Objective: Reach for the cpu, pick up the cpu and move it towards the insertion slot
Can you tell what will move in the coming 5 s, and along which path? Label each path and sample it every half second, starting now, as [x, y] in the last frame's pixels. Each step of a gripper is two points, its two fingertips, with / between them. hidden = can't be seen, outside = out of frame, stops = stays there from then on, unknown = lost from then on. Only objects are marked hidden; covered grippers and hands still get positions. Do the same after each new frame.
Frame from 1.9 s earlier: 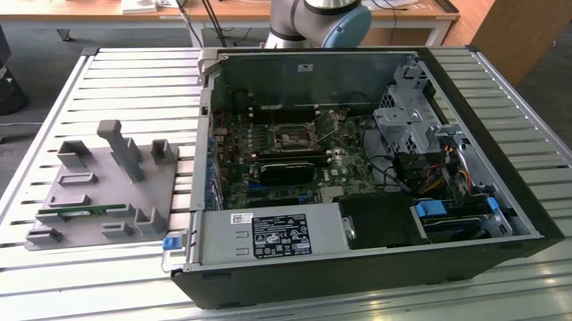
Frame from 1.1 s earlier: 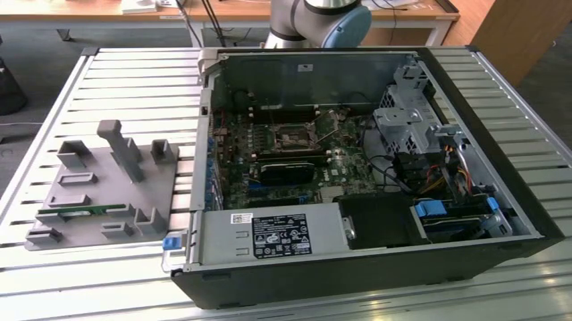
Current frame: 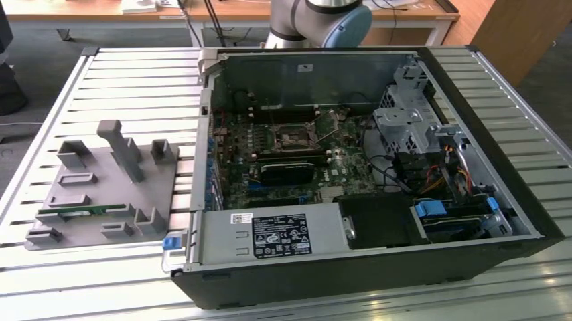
silver square CPU: hidden [0, 76] [0, 74] [1, 73] [4, 72] [10, 72] [17, 72] [24, 72] [33, 71] [42, 71] [52, 71]
gripper: [9, 76]/outside [18, 76]/outside [25, 75]/outside [25, 71]/outside [34, 70]/outside [41, 69]/outside [49, 69]/[8, 70] [57, 69]/[16, 70] [64, 69]/[23, 70] [73, 69]/[32, 70] [81, 69]/[41, 70]

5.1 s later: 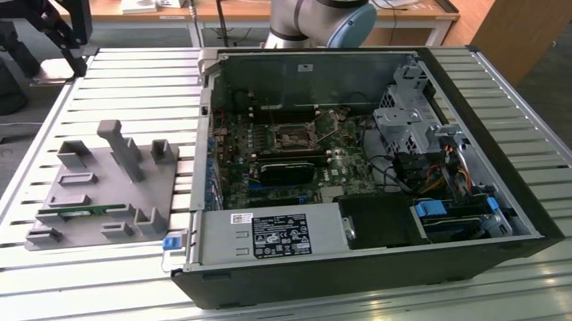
silver square CPU: [54, 71] [63, 70] [72, 70] [83, 70] [95, 70] [107, 70] [119, 70] [131, 70] [143, 70] [155, 70] [164, 70]
gripper: [83, 69]/[43, 70] [92, 68]/[52, 70] [101, 68]/[61, 69] [112, 68]/[73, 69] [123, 68]/[84, 69] [134, 67]/[96, 69] [146, 67]/[108, 68] [158, 67]/[121, 68] [170, 67]/[132, 68] [179, 67]/[142, 68] [189, 67]/[152, 68]

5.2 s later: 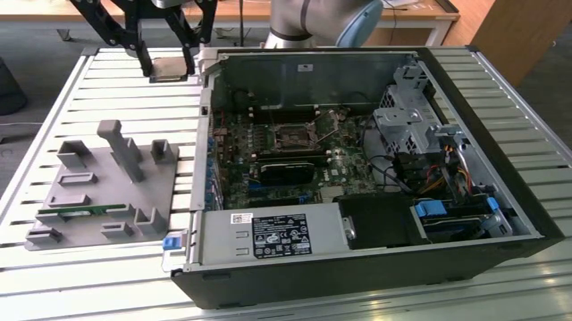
silver square CPU: [168, 70] [178, 70] [188, 69] [199, 68] [210, 68] [218, 67] [227, 66] [235, 66] [242, 66] [249, 66] [256, 67]
gripper: [193, 67]/[156, 68] [201, 67]/[165, 68] [209, 66]/[173, 68] [220, 66]/[185, 67] [232, 65]/[197, 66] [240, 65]/[206, 66] [248, 65]/[214, 66] [255, 65]/[221, 66] [262, 65]/[229, 66] [269, 65]/[236, 67] [275, 66]/[243, 67]

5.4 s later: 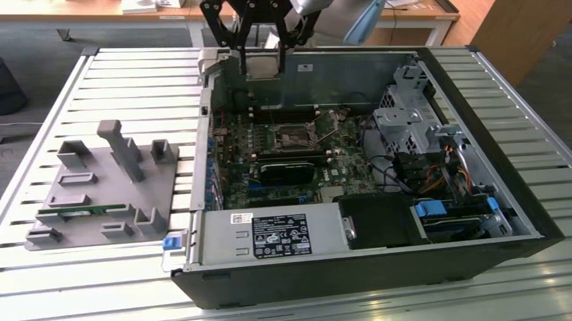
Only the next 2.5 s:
silver square CPU: [262, 67] [270, 67] [281, 67] [293, 66] [303, 65] [312, 64]
gripper: [280, 66]/[248, 67] [288, 66]/[257, 67] [299, 65]/[269, 66] [309, 64]/[279, 65] [319, 64]/[290, 65] [327, 63]/[298, 64]

